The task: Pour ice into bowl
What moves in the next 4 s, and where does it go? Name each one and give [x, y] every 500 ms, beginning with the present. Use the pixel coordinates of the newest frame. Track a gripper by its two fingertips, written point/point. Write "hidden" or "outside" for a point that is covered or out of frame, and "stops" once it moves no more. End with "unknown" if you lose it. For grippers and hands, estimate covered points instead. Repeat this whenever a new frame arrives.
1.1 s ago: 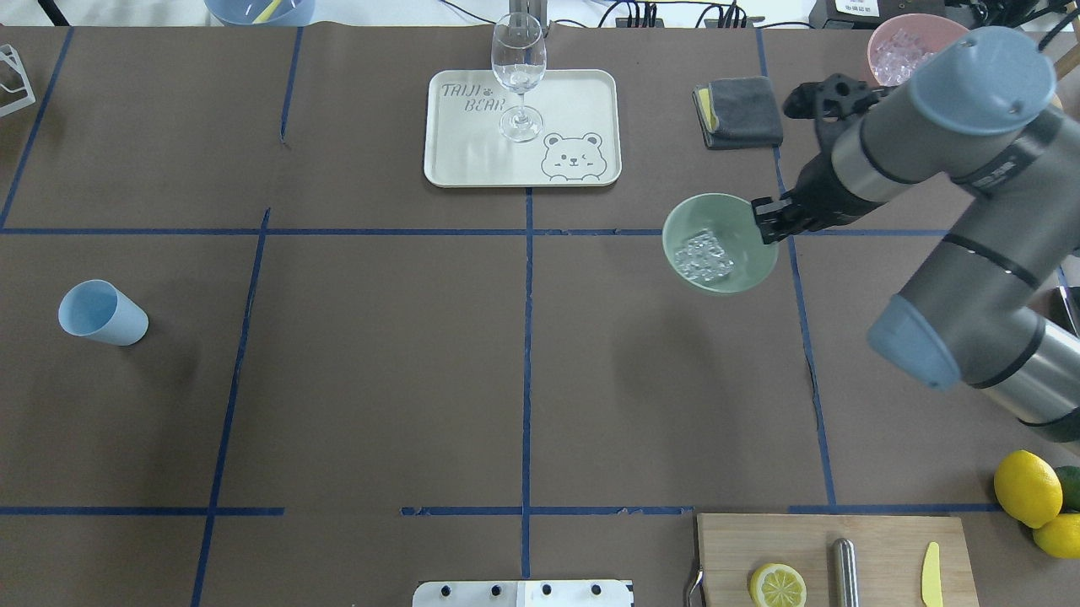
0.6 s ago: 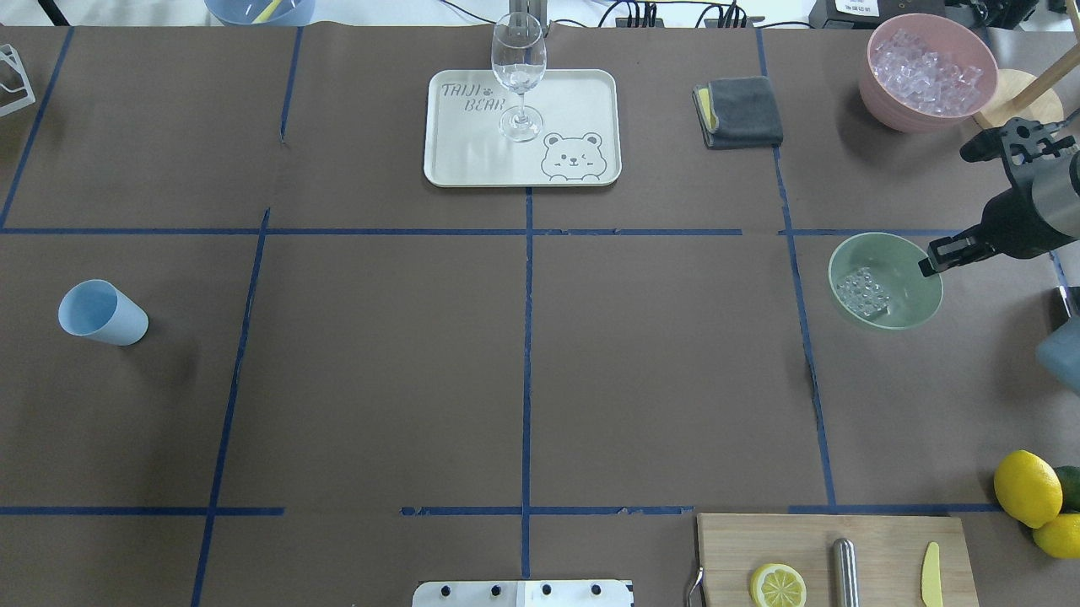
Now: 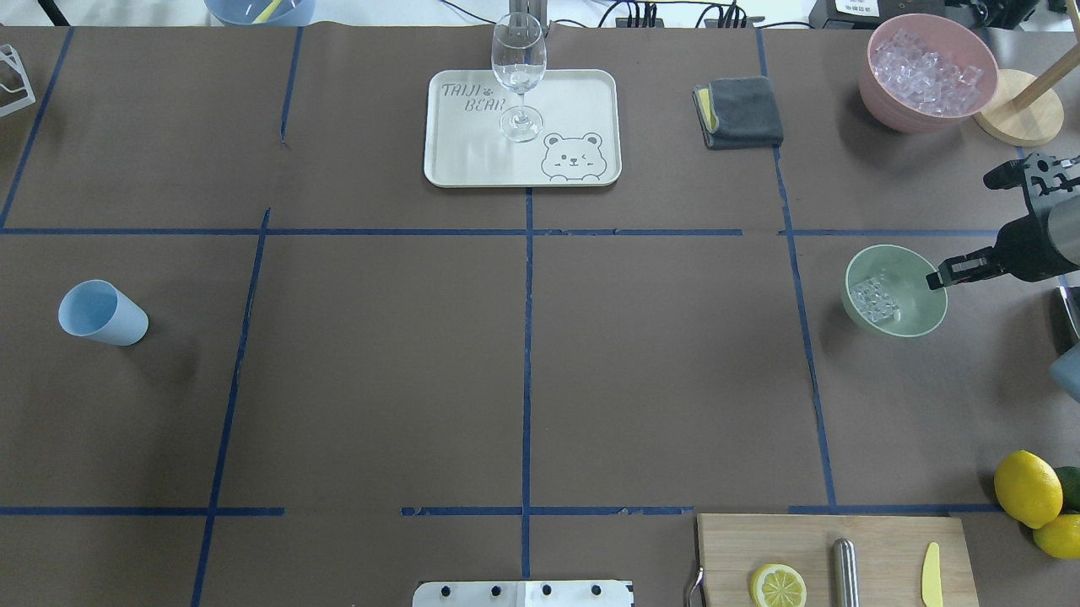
robot's right gripper: [929, 282]/[932, 282] [913, 286]/[939, 281] [940, 267]/[992, 260] [1078, 244]/outside outside outside outside outside outside

